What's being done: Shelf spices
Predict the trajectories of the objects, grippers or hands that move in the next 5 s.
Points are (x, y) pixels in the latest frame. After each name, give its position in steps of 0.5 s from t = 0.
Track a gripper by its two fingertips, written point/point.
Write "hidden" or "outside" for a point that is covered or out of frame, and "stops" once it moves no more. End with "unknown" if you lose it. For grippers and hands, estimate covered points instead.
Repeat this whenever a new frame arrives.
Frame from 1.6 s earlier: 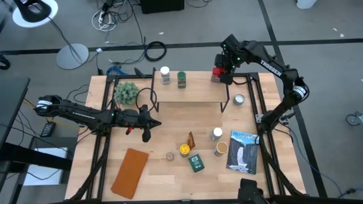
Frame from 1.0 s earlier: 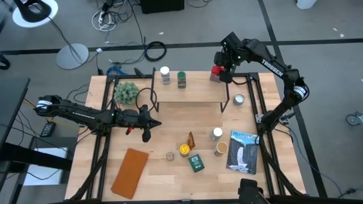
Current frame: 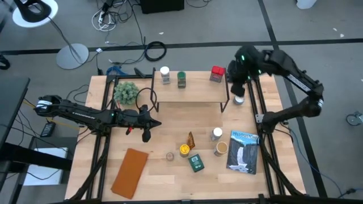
robot's right gripper: (227, 84)/(227, 83) (212, 124)/(212, 124) (204, 138)/(204, 137) (199, 137)/(199, 136) (195, 140)/(197, 137) (195, 140)/(196, 137) (188, 140)/(188, 137) (184, 144)/(185, 136) (180, 155)/(179, 143) (183, 155)/(182, 144) (184, 155)/(184, 145)

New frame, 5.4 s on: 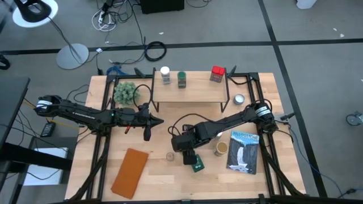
white-lidded spice jar: (216, 134) (216, 134) (216, 134) (216, 134) (216, 134) (216, 134) (216, 134) (216, 134) (216, 134) (206, 136) (191, 136)
tan-lidded spice jar: (221, 149) (221, 149) (221, 149) (221, 149) (221, 149) (221, 149) (221, 149) (221, 149) (221, 149) (215, 151) (210, 152)
robot's right gripper: (184, 151)/(184, 143) (183, 112)/(183, 102) (189, 90)/(189, 81) (189, 93)/(189, 84) (188, 92)/(189, 81) (191, 88)/(192, 76) (206, 97)/(206, 93) (228, 122)/(228, 122) (227, 133)/(227, 133) (213, 137)/(213, 137) (190, 131)/(190, 131)

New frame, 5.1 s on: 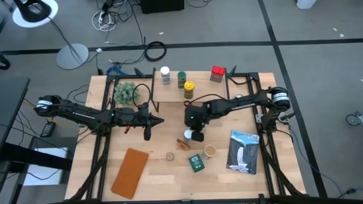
robot's left gripper: (164, 120)/(164, 121) (164, 120)/(164, 120) (164, 120)/(164, 120) (167, 121)/(167, 127) (172, 120)/(174, 128) (180, 120)/(185, 129) (182, 127)/(190, 136) (184, 129)/(192, 137) (183, 129)/(192, 135) (184, 130)/(193, 136) (186, 131)/(191, 135)
robot's right gripper: (191, 129)/(191, 129) (209, 126)/(209, 126) (208, 129)/(208, 129) (207, 128)/(207, 128) (207, 131)/(207, 131) (208, 133)/(208, 133) (209, 135)/(209, 135) stops

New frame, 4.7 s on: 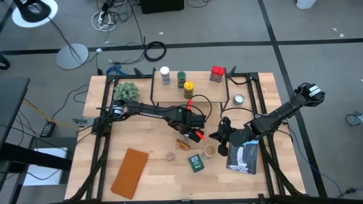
white-lidded spice jar: (188, 135) (186, 133) (180, 124) hidden (172, 92) (164, 89) hidden hidden hidden (167, 88) (167, 88)
robot's left gripper: (185, 131)/(193, 135) (185, 131)/(189, 136) (179, 125)/(181, 131) (177, 105)/(179, 112) (173, 88)/(174, 95) (160, 88)/(161, 95) (164, 87)/(164, 94) (164, 86)/(164, 93) (163, 83)/(164, 90) (166, 83)/(166, 91) (166, 84)/(166, 92)

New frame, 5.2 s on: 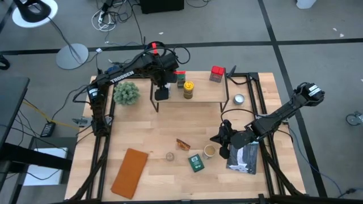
robot's left gripper: (166, 83)/(166, 93) (166, 80)/(167, 90) (163, 76)/(165, 87) (162, 85)/(164, 96) (159, 116)/(160, 128) (164, 127)/(166, 139) stops
robot's right gripper: (211, 140)/(211, 140) (211, 140)/(211, 140) (211, 140)/(211, 140) (212, 142)/(212, 142) (212, 142)/(212, 142) (224, 144)/(224, 144) (217, 148)/(217, 143) (208, 144)/(205, 130) (203, 143)/(200, 128) (209, 149)/(205, 133) (211, 154)/(205, 138)

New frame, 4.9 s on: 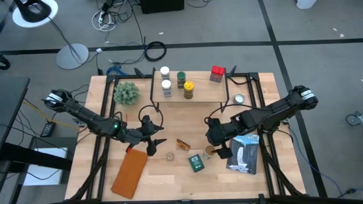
tan-lidded spice jar: (209, 152) (209, 152) hidden hidden hidden hidden hidden (211, 78) (209, 81) (206, 82) (205, 83)
robot's right gripper: (212, 152)/(206, 136) (206, 158)/(200, 142) (208, 158)/(204, 142) (211, 160)/(206, 146) (211, 157)/(207, 147) (212, 146)/(209, 136) (211, 115)/(210, 104) (211, 89)/(212, 79) (207, 86)/(210, 77) (204, 87)/(207, 77) (203, 86)/(206, 77)

